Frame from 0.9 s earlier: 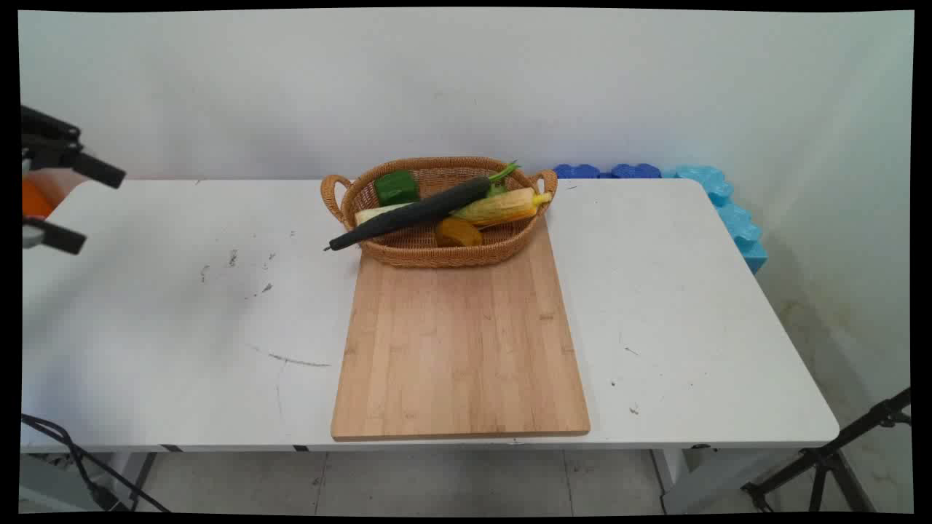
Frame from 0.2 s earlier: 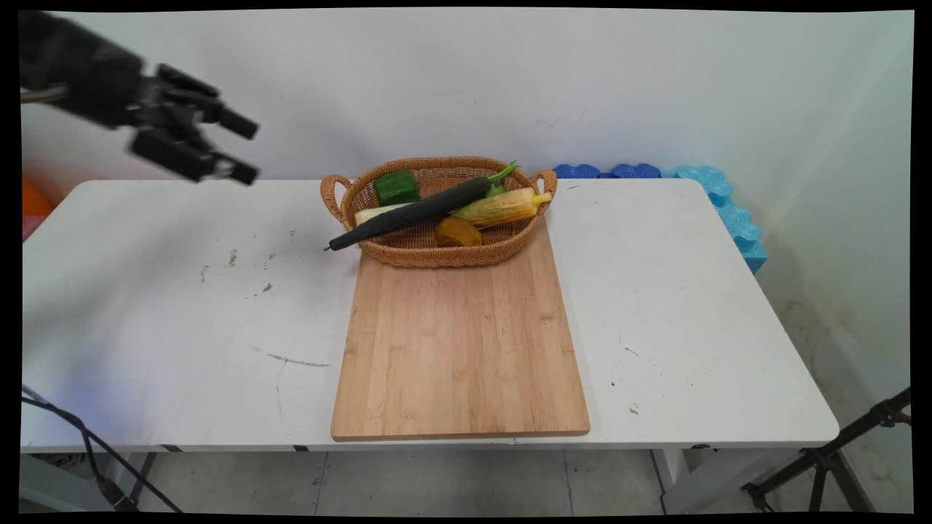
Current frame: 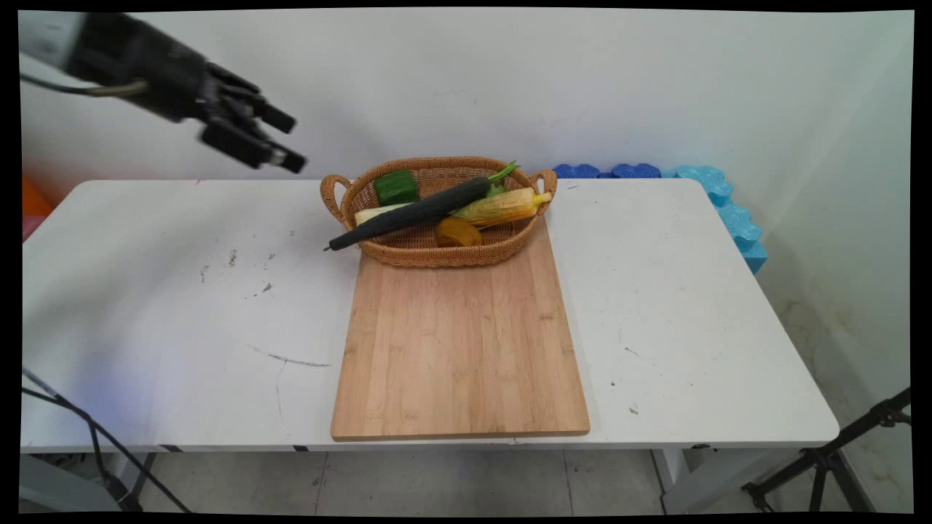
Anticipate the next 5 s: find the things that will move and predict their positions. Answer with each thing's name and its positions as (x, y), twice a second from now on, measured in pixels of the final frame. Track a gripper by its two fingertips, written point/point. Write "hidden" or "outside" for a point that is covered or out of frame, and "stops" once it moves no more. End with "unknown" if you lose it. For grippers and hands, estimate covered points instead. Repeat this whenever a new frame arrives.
dark green cucumber: (414, 213) (414, 213) (414, 213) (414, 213) (414, 213) (414, 213) (414, 213) (416, 194) (419, 176) (421, 162) (423, 207)
black robot gripper: (301, 166)/(291, 127) (375, 173)/(354, 142) (406, 194)/(384, 164) (424, 209)/(404, 180) (432, 218)/(415, 187) (433, 223)/(420, 192) (433, 226)/(422, 198) (434, 211)/(422, 184) (435, 197)/(422, 170) (435, 187)/(422, 160) (426, 241)/(418, 207)

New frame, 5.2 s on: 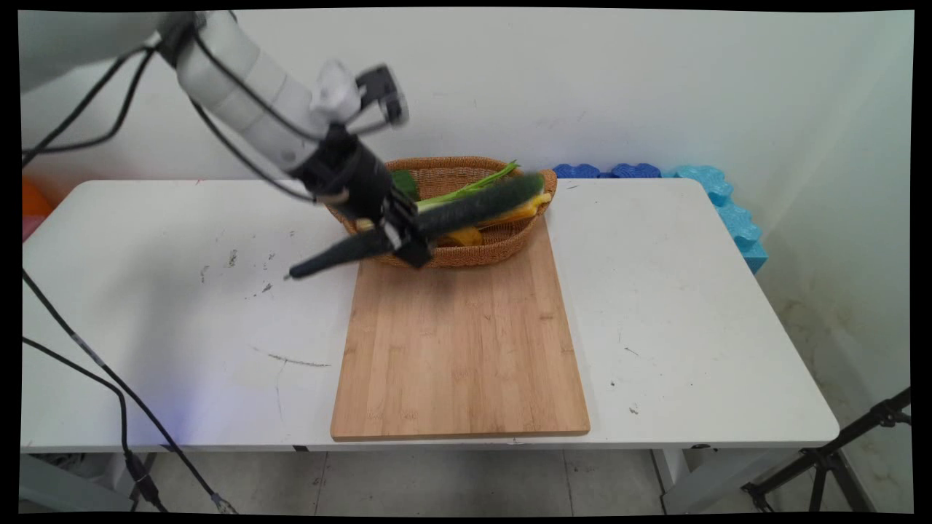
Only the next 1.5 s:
dark green cucumber: (424, 226) (431, 287) (446, 317) (454, 329)
black robot gripper: (422, 262)/(417, 226) (425, 325)/(429, 288) (438, 352)/(442, 318) (444, 361)/(449, 330)

